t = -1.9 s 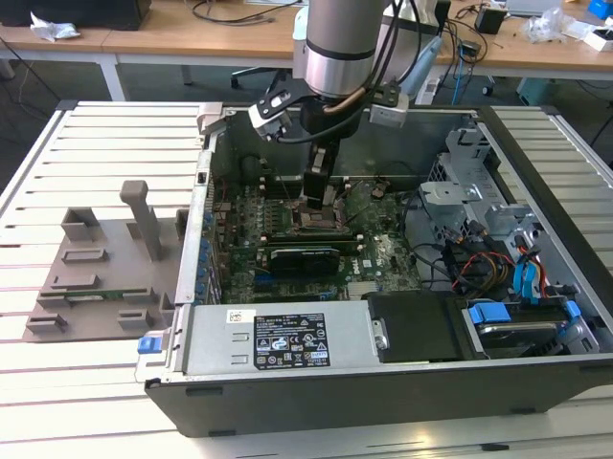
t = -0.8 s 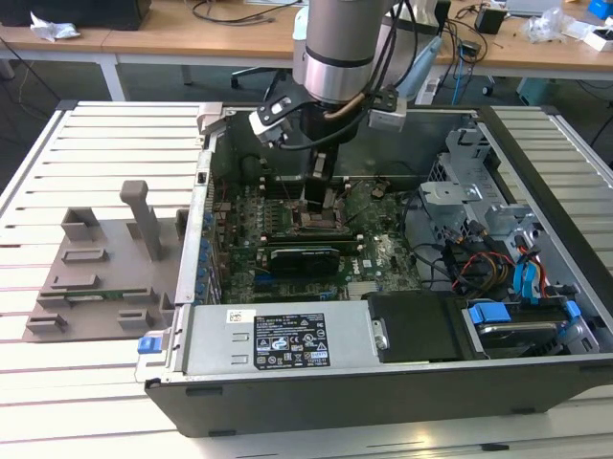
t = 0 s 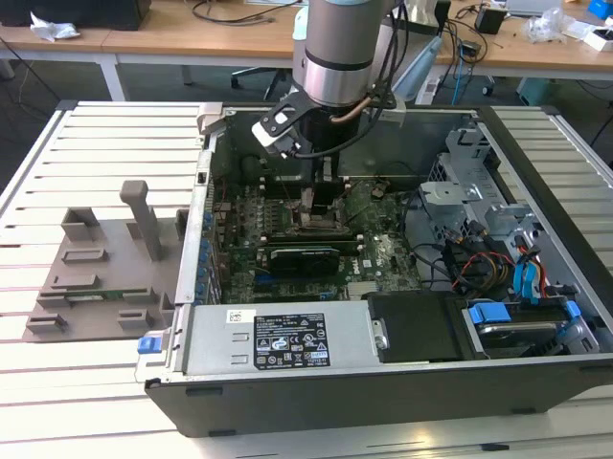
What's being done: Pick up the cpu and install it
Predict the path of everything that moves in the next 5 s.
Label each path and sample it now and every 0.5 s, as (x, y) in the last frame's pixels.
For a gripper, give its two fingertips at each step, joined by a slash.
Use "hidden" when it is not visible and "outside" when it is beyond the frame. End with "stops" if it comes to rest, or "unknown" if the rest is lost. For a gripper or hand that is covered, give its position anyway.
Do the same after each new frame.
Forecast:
square silver CPU: (317, 200) (317, 200) (317, 200) (317, 202) (317, 203) (317, 205) (317, 207) (317, 209) stops
gripper: (317, 214)/(318, 193) (318, 214)/(317, 193) (318, 214)/(317, 194) (318, 216)/(317, 195) (318, 217)/(317, 197) (318, 218)/(317, 198) (317, 220)/(316, 199) (317, 223)/(316, 202) stops

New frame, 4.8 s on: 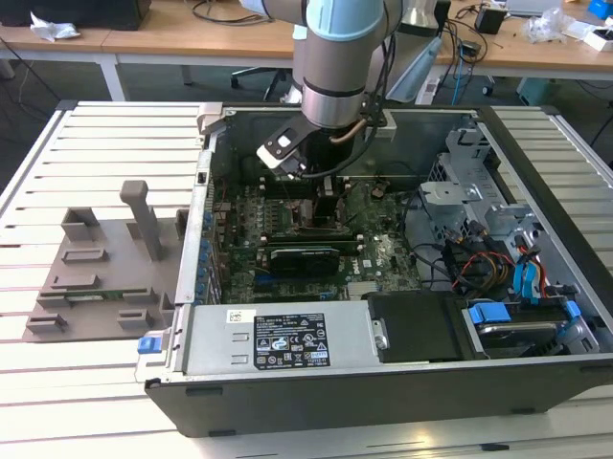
gripper: (318, 224)/(315, 204) (318, 226)/(315, 206) (318, 227)/(315, 208) (318, 228)/(315, 208) (318, 229)/(315, 207) (319, 226)/(315, 203) (319, 215)/(316, 200) (319, 198)/(318, 196) (320, 184)/(320, 184) stops

